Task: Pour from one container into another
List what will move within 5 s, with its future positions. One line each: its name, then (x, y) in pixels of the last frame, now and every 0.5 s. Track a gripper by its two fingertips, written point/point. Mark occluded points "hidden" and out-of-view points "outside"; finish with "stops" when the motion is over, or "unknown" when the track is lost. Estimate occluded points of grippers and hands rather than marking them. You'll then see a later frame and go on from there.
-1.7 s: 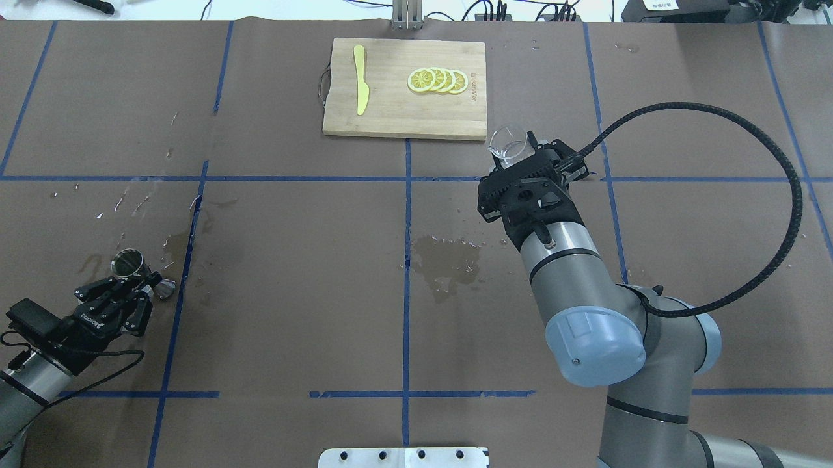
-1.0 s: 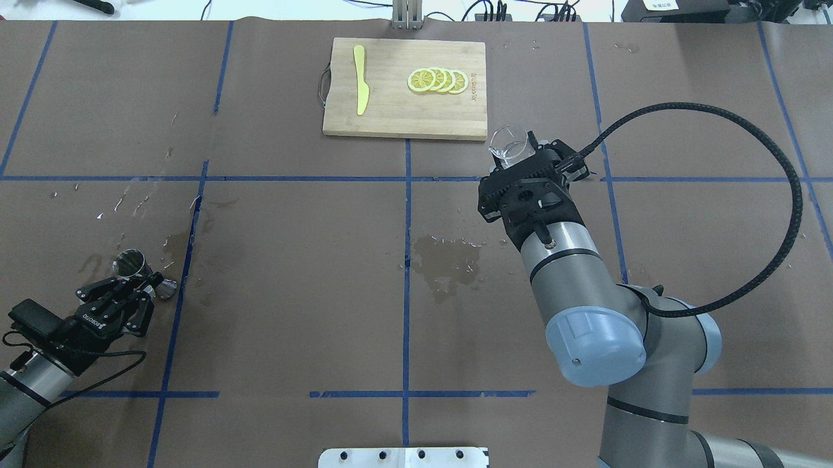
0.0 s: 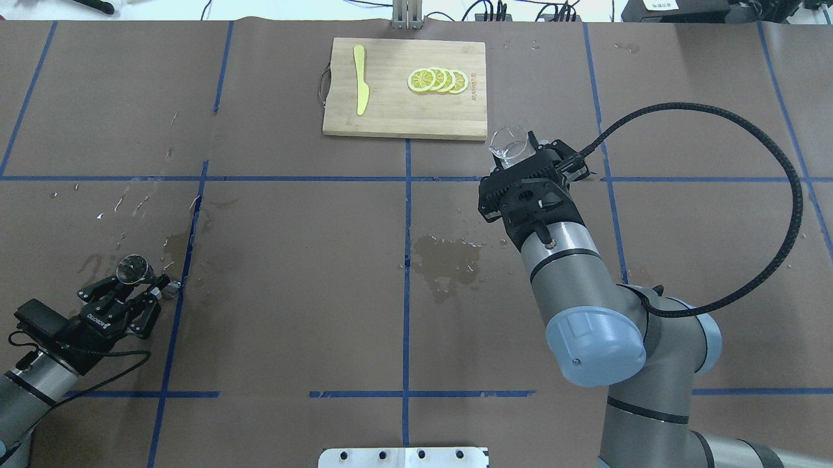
robot's left gripper: (155, 270)/(169, 278) (144, 267)/(174, 286) (133, 261)/(171, 285) (115, 249)/(154, 274) (100, 223)/(140, 253) (67, 166)/(104, 206) (29, 100)/(67, 144) outside/(30, 129) outside outside outside

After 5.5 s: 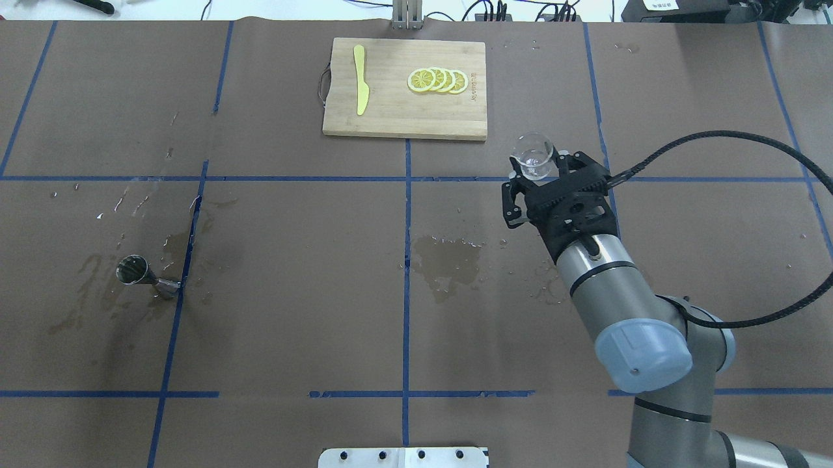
clear glass cup: (535, 159) (592, 181) (622, 210) (633, 246) (637, 267) (639, 274) (640, 275) (642, 276) (645, 277) stops
robot's right gripper: (516, 159)/(547, 145) (586, 181)/(617, 171) (599, 200)/(627, 195) (612, 235)/(639, 232) (617, 256)/(643, 253) (619, 266)/(645, 263) (620, 269)/(646, 265) (620, 269)/(646, 266) (612, 274)/(658, 268) (614, 273)/(661, 266) (622, 269)/(670, 259)

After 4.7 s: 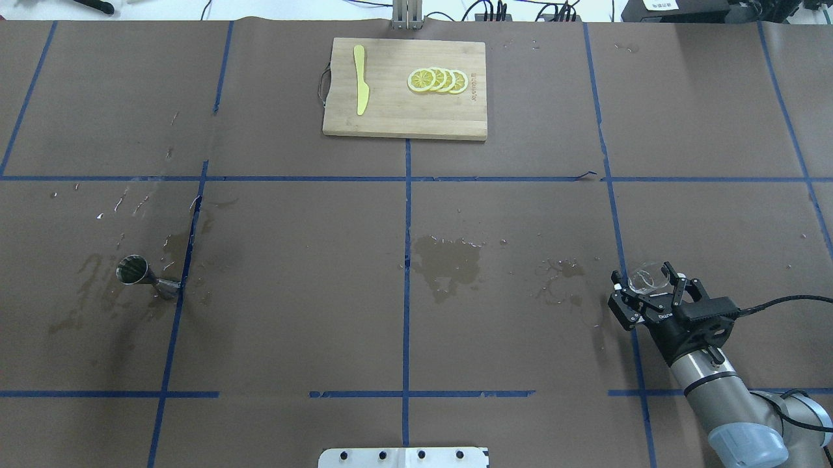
robot's right gripper: (615, 272)/(662, 264) (628, 266)/(676, 255) (646, 229)/(693, 219) (719, 176)/(768, 166) outside outside outside outside outside outside outside

